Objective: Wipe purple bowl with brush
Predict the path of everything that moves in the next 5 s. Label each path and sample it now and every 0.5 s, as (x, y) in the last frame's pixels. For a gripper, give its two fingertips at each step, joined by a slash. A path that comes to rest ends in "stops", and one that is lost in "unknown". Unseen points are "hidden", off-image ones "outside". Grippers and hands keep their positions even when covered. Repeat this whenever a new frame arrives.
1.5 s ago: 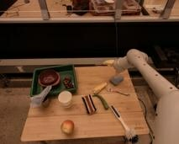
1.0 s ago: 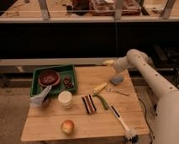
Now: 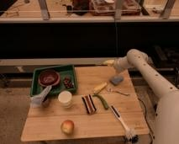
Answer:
robot's right gripper: (113, 76)/(103, 64) (113, 76)/(103, 64) (113, 76)/(103, 64) (113, 76)/(103, 64) (117, 81)/(105, 71) (125, 95)/(110, 88) (126, 98)/(111, 91) (128, 97)/(112, 92) (129, 97)/(113, 92) (127, 91)/(112, 92) (127, 98)/(111, 101)

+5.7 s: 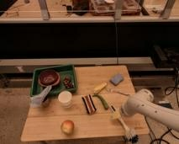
white dish brush with black bristles: (124, 125) (125, 125) (126, 126) (123, 125) (122, 118) (114, 111) (108, 108) stops
robot's right gripper: (128, 112)/(112, 118) (125, 114)/(112, 119) (121, 116)/(118, 118) (120, 116)/(116, 117) (121, 108)/(118, 108) (127, 98)/(124, 97) (129, 91)/(124, 88) (126, 97)/(112, 91) (116, 103)/(102, 97) (115, 102)/(101, 95) (113, 100)/(104, 95)

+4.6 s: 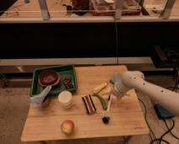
white dish brush with black bristles: (108, 108) (108, 108) (108, 108) (107, 108) (108, 108) (109, 107) (109, 107) (104, 98) (103, 86) (104, 77) (105, 74)
robot's right gripper: (115, 101)/(102, 94) (113, 100)/(104, 95) (113, 100)/(104, 95) (111, 99)/(107, 98) (111, 99)/(107, 98) (113, 99)/(109, 97) (113, 99)/(109, 97) (111, 90)/(108, 88) (108, 75)/(104, 73) (111, 69)/(108, 67) (112, 68)/(109, 65)

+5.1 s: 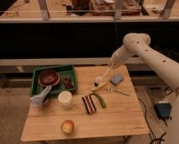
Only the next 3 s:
white dish brush with black bristles: (105, 74) (105, 74) (96, 66) (92, 62) (87, 59) (79, 59) (73, 61)
robot's right gripper: (112, 68)/(109, 65) (112, 67)/(108, 65) (102, 59)/(99, 57) (97, 52)/(93, 50) (95, 53)/(92, 50) (87, 54)/(84, 51) (80, 57)/(78, 54)

